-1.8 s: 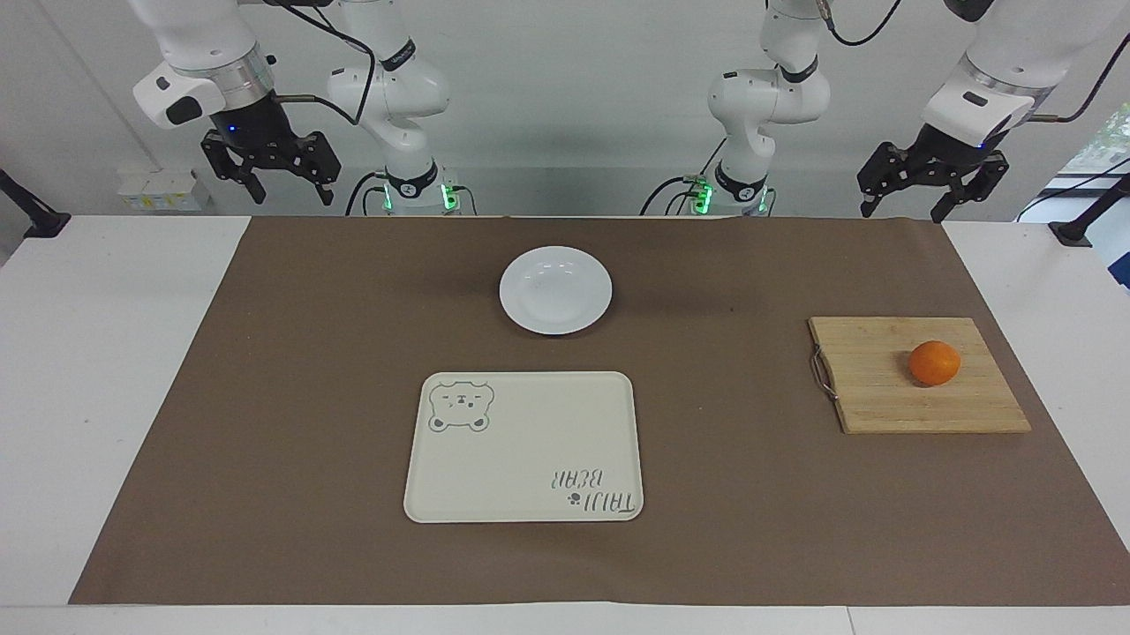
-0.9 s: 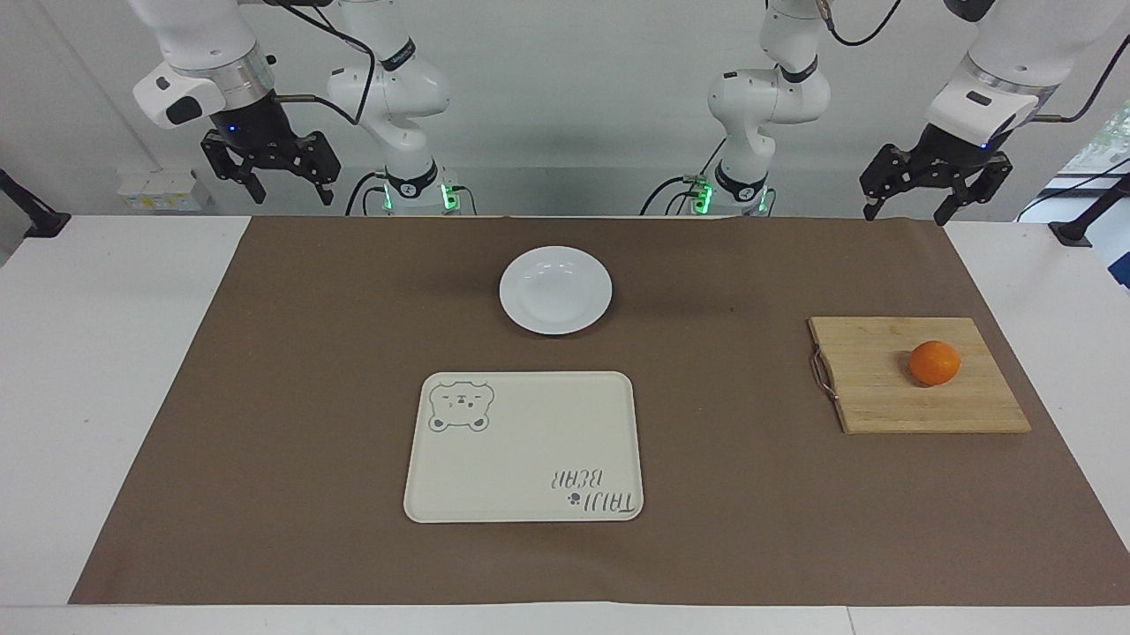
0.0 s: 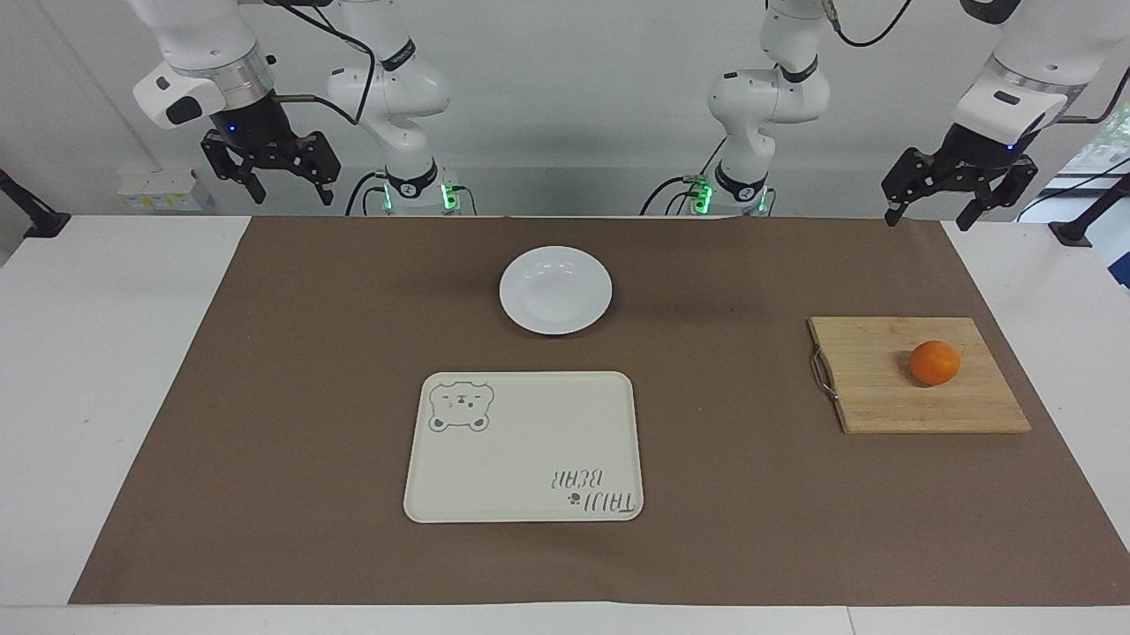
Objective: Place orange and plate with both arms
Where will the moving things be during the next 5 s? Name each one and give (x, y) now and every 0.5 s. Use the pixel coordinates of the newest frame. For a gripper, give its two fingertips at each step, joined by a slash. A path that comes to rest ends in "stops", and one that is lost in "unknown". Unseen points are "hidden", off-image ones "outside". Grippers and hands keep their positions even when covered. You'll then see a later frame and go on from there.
orange: (934, 363) (934, 363) (934, 363) (934, 363) (934, 363) (934, 363) (934, 363) (935, 363) (929, 367) (863, 374) (749, 368)
robot's left gripper: (895, 221)/(962, 225) (919, 223)/(987, 228) (943, 250)/(1009, 255) (960, 283)/(1023, 290) (972, 309)/(1031, 317) (939, 353)/(991, 361) (921, 361)/(970, 368) (927, 363)/(963, 368) (932, 365)/(971, 372) (854, 372)/(895, 385) (734, 366)/(772, 382)

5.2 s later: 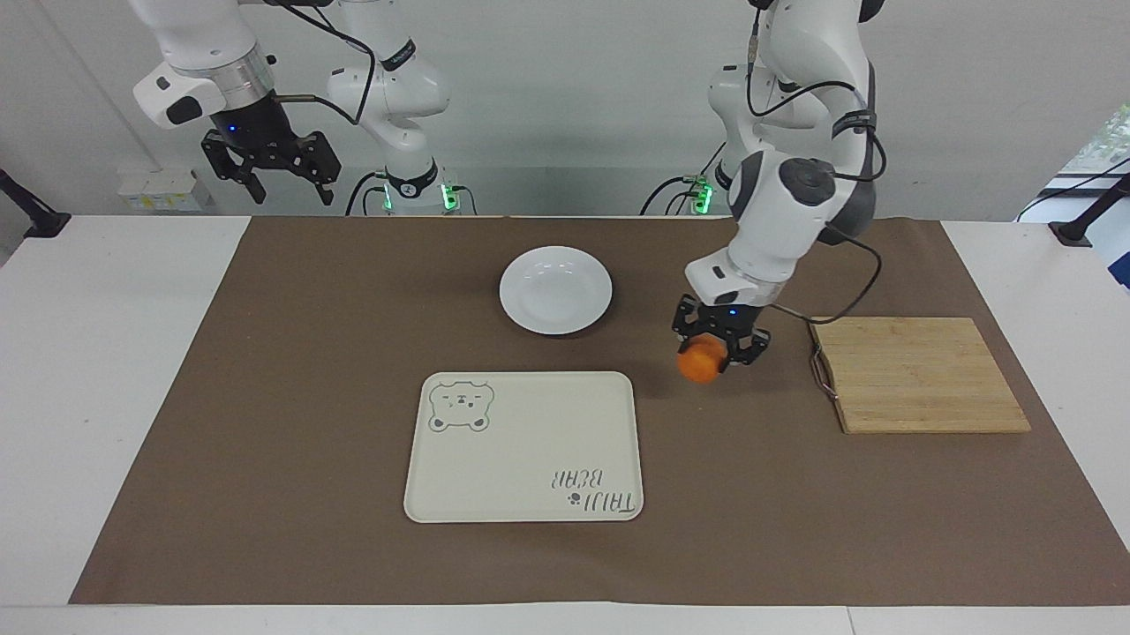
orange: (703, 358) (604, 307) (566, 272) (553, 268) stops
robot's left gripper: (685, 353)/(721, 370) (581, 300)/(612, 316) (546, 265)/(573, 281) (535, 264)/(561, 280) (530, 261)/(565, 282) (531, 263)/(572, 286) (593, 273)/(641, 294) (715, 296)/(772, 312) (816, 265)/(881, 280) (859, 227)/(929, 239) (885, 231)/(954, 241)

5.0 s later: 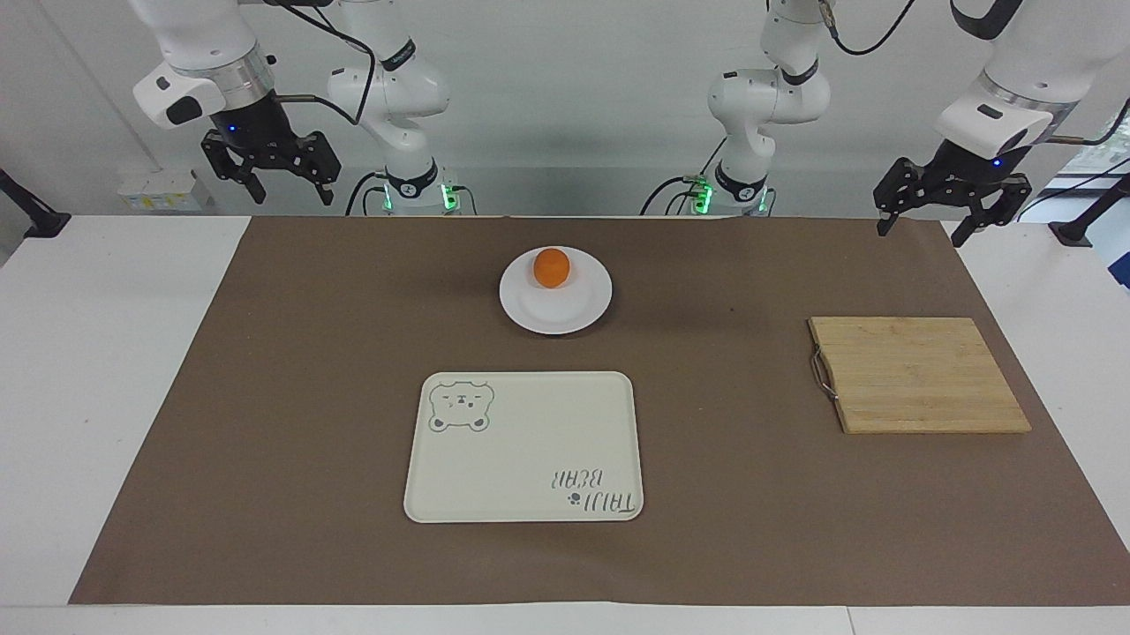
robot's right gripper: (264, 198)/(326, 200) (264, 198)/(326, 200) (264, 198)/(326, 200) (264, 198)/(326, 200) (264, 198)/(326, 200) (264, 198)/(326, 200) (264, 198)/(326, 200) (264, 198)/(326, 200) (286, 210)/(342, 203) (363, 264)/(401, 246) (453, 279)/(483, 258)

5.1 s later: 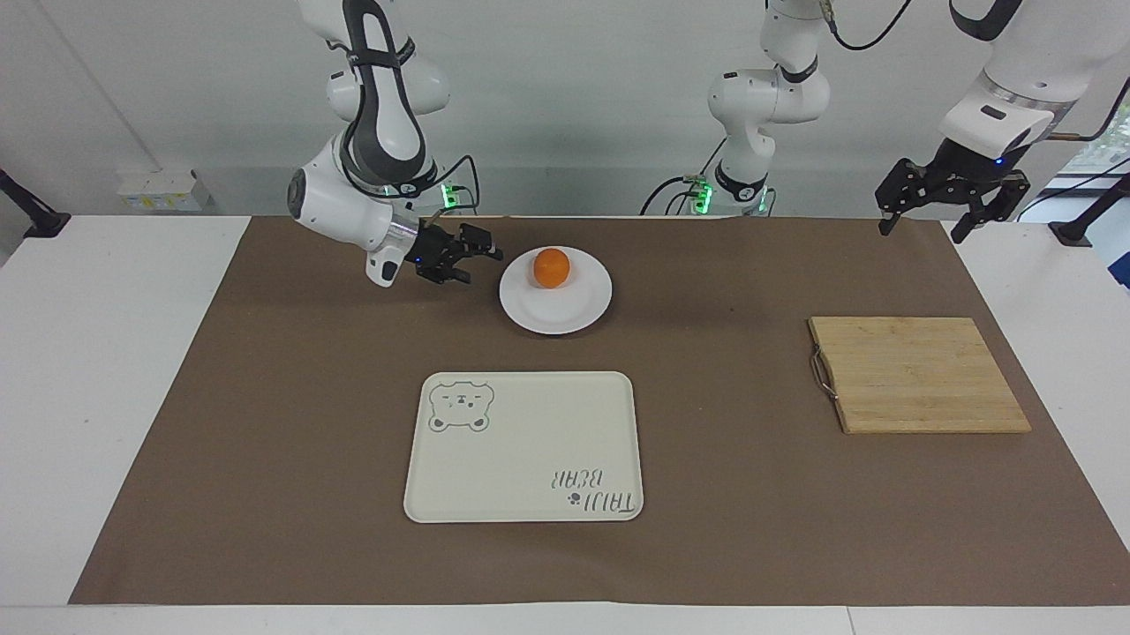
orange: (551, 268) (551, 268) (554, 267) (563, 264) (577, 268) (565, 318) (566, 372) (558, 402) (552, 411) stops
white round plate: (556, 289) (556, 289) (558, 289) (564, 289) (569, 294) (558, 347) (553, 402) (542, 429) (537, 439) stops
robot's right gripper: (470, 279)/(500, 258) (490, 300)/(515, 280) (506, 295)/(524, 280) (518, 287)/(519, 287) (523, 286)/(524, 285) (506, 338)/(507, 338) (502, 382)/(503, 381) (496, 405)/(497, 405) (486, 414)/(489, 413) (465, 415)/(485, 410) (413, 413)/(441, 404)

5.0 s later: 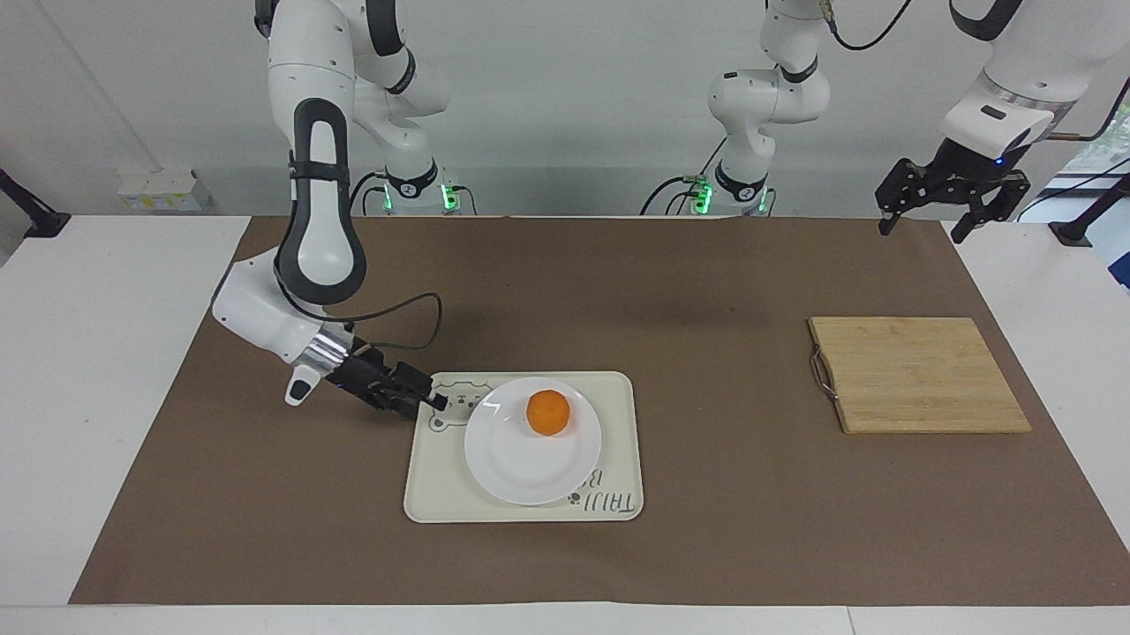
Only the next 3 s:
robot's right gripper: (416, 414)/(444, 405) (354, 354)/(400, 339) (311, 286)/(371, 275) (287, 263)/(352, 255) stops

